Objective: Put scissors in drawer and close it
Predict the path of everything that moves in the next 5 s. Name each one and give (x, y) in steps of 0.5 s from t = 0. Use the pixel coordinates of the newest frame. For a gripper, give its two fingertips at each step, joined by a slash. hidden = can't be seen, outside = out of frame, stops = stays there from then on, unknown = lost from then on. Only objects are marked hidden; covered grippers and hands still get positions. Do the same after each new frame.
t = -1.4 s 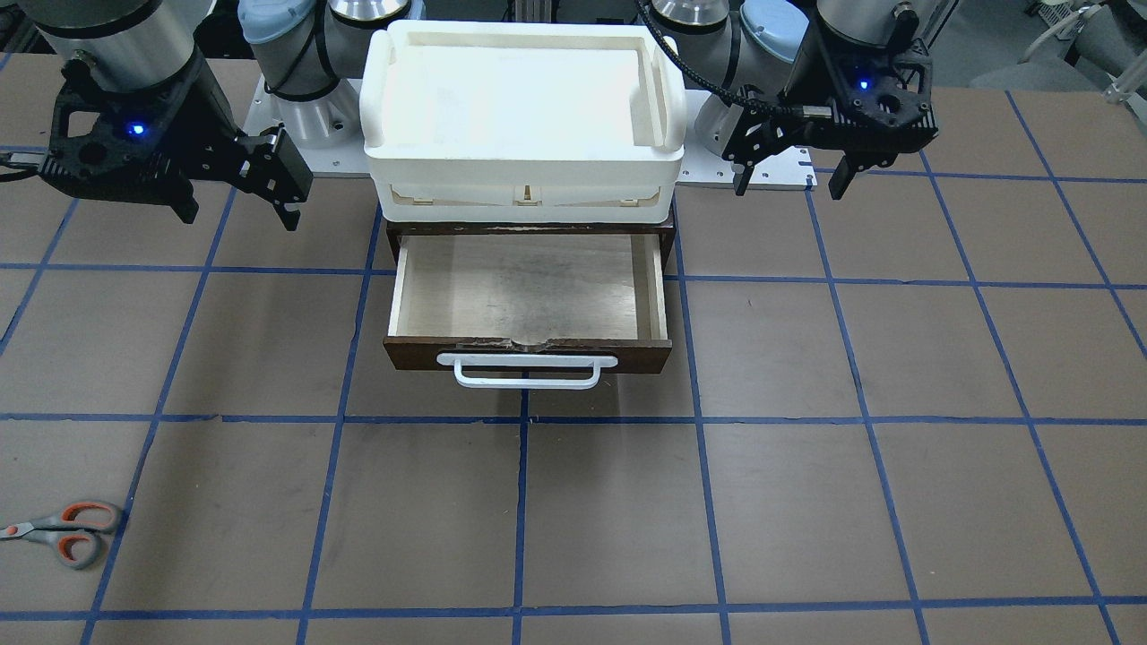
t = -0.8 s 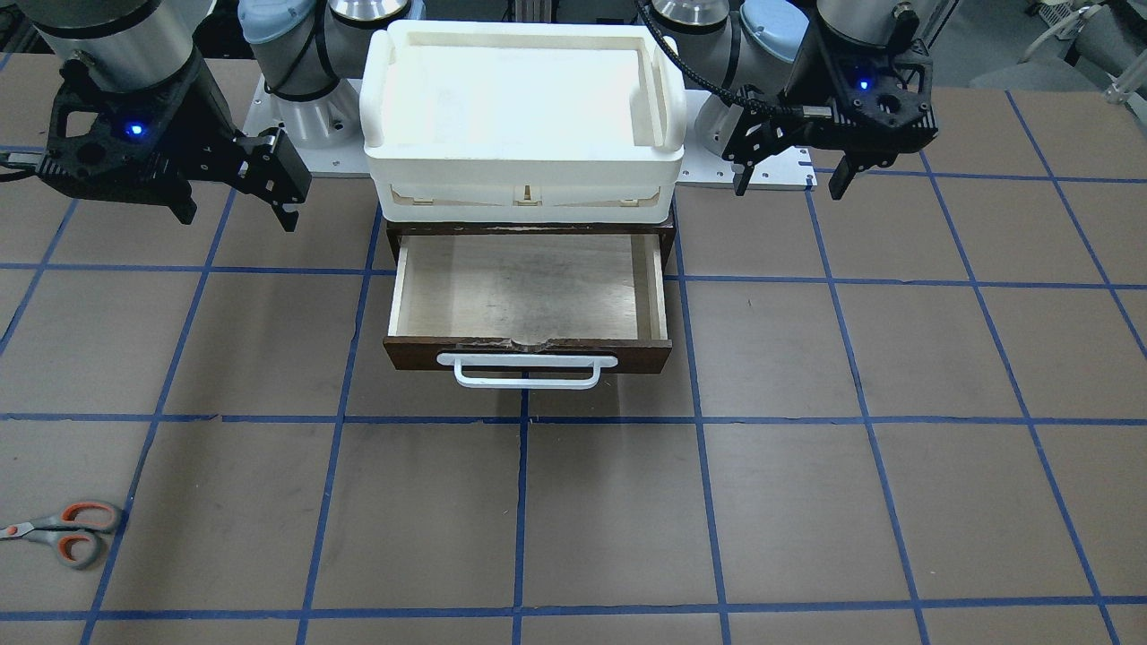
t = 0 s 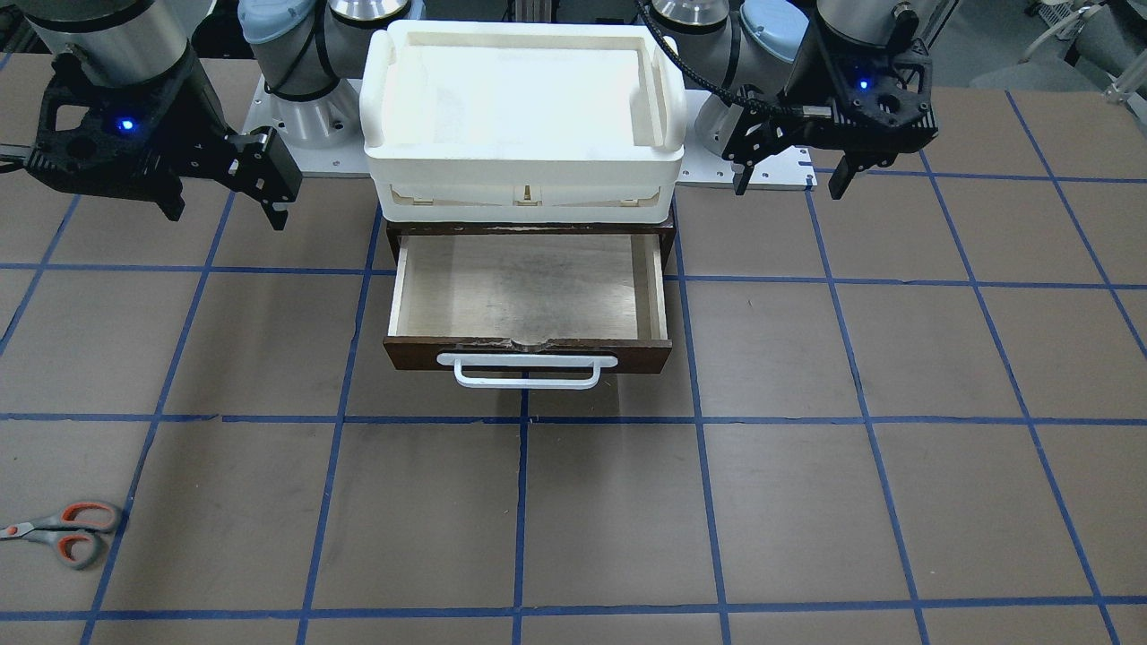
robot's right gripper: (304, 242)/(216, 236) (300, 242)/(212, 236) (304, 241)/(217, 235) (294, 239)/(205, 256) (182, 272)/(102, 323) (94, 347)/(35, 416) (76, 411)/(31, 480) (92, 433)/(71, 501) (90, 459)/(78, 525) (93, 471)/(86, 535) (102, 476)/(96, 535)

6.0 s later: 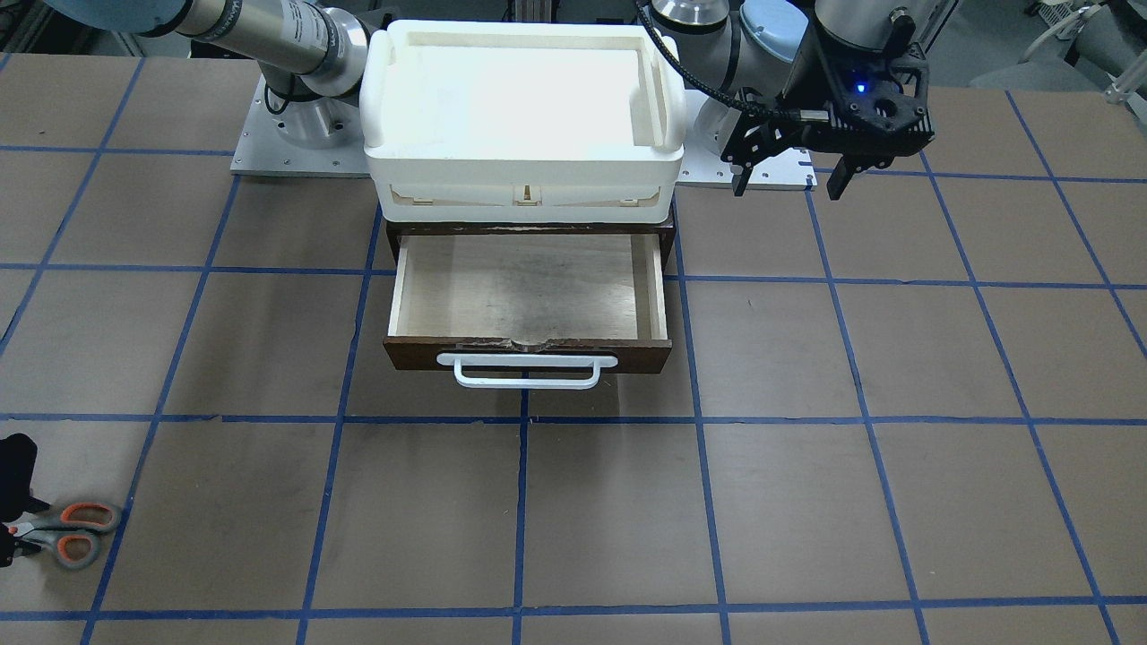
orange and grey scissors: (47, 532) (50, 526) (95, 488) (145, 448) (218, 405) (384, 349) (467, 322) (534, 300) (539, 299) (540, 306) (541, 317)
robot's right gripper: (108, 485)/(105, 525) (106, 495)/(105, 515) (88, 488)/(86, 509) (122, 451)/(122, 474) (248, 394)/(248, 419) (395, 338)/(396, 362) (497, 295)/(498, 317) (533, 282)/(536, 302) (540, 277)/(544, 297) (541, 279)/(544, 300) (536, 256)/(541, 318)

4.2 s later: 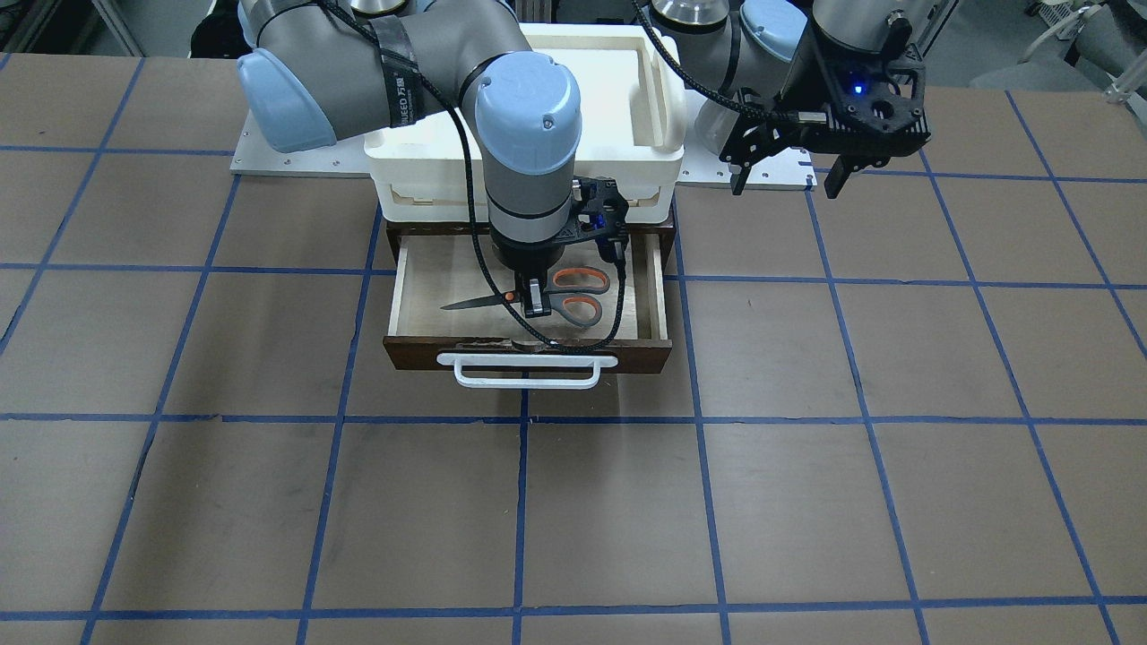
orange and grey scissors: (539, 299) (540, 311) (541, 321) (541, 321) (541, 321) (541, 321) (541, 320) (542, 313) (542, 305) (543, 297) (545, 277)
wooden drawer with white handle: (527, 305) (527, 305) (527, 305) (527, 305) (527, 305) (527, 305) (527, 304) (528, 296) (529, 288) (531, 279) (532, 262)
robot's left gripper: (827, 189)/(741, 189) (826, 189)/(740, 189) (827, 198)/(741, 198) (810, 254)/(726, 261) (738, 330)/(655, 341) (659, 412)/(578, 422) (601, 433)/(527, 437) (591, 422)/(521, 421) (593, 379)/(525, 379) (598, 351)/(531, 351) (602, 327)/(535, 329)
robot's right gripper: (539, 278)/(543, 298) (540, 273)/(546, 309) (532, 253)/(522, 319) (467, 267)/(410, 322) (377, 254)/(292, 274) (335, 246)/(248, 256) (323, 231)/(234, 240) (323, 220)/(234, 228) (321, 217)/(232, 224) stops

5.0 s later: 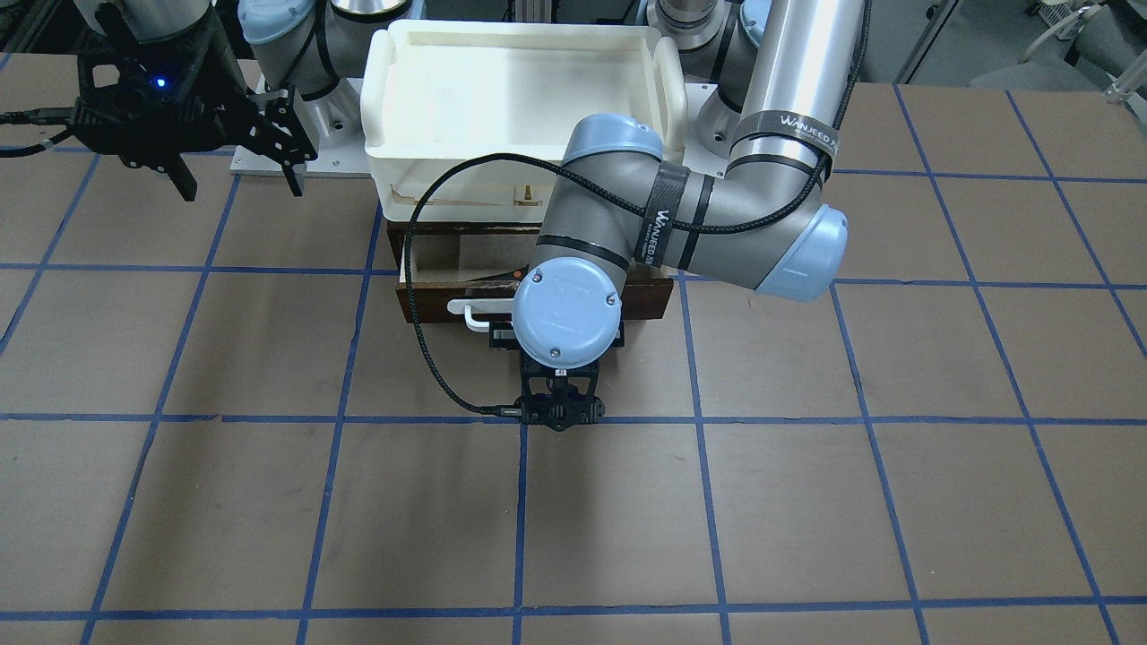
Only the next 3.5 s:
wooden drawer with white handle: (532, 262) (532, 251) (531, 241) stops
robot's left gripper: (603, 326)/(536, 328) (610, 310)/(543, 313) (615, 282)/(550, 286) (621, 262)/(555, 265) (605, 337)/(536, 336) (667, 327)/(581, 324) (800, 252)/(708, 252) (810, 238)/(721, 239)

